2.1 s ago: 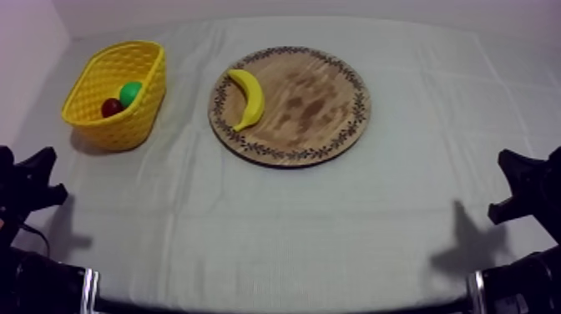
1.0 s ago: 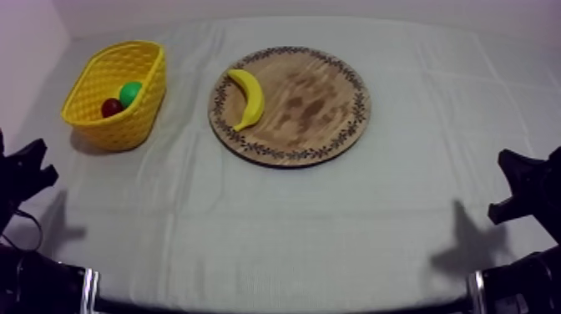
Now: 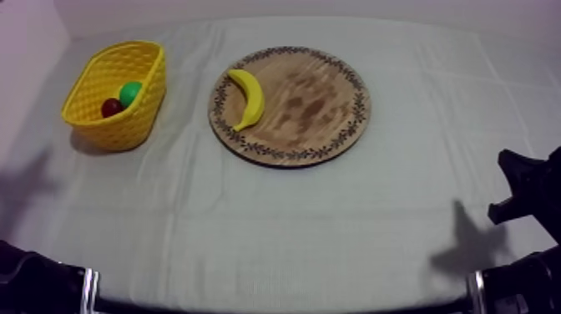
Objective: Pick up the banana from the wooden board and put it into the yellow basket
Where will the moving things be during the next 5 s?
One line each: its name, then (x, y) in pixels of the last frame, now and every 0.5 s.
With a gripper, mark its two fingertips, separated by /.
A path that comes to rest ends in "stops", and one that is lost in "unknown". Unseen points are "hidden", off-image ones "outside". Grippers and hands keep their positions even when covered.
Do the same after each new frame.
robot's left gripper: outside outside outside outside outside outside (206, 19)/(260, 18) (213, 60)/(262, 60) (222, 87)/(265, 87) (231, 92)/(271, 91) (232, 94)/(270, 94)

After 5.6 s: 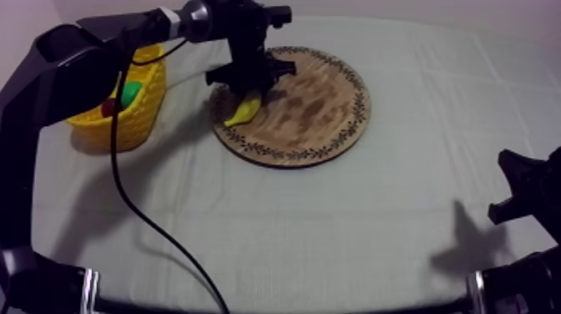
yellow banana: (250, 98) (205, 66) (160, 34) (115, 2) (94, 11) (106, 39) (106, 65) (104, 83) (103, 95) stops
robot's left gripper: (241, 94)/(260, 95) (238, 73)/(258, 73) (200, 29)/(222, 28) outside outside (108, 32)/(126, 32) (108, 65)/(125, 65) (106, 70)/(123, 70) (94, 62)/(133, 59) (88, 31)/(112, 26) outside

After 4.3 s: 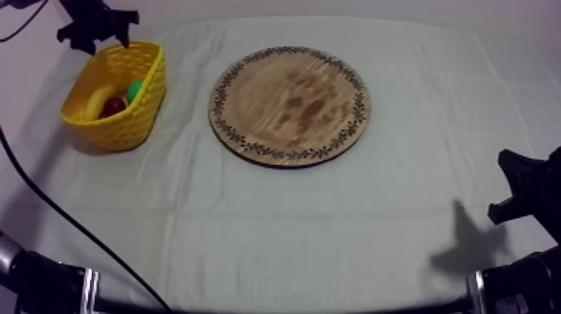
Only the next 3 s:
robot's left gripper: (92, 53)/(129, 49) (74, 2)/(79, 1) outside outside (8, 114)/(8, 114) (37, 150)/(37, 150) (40, 151)/(40, 151)

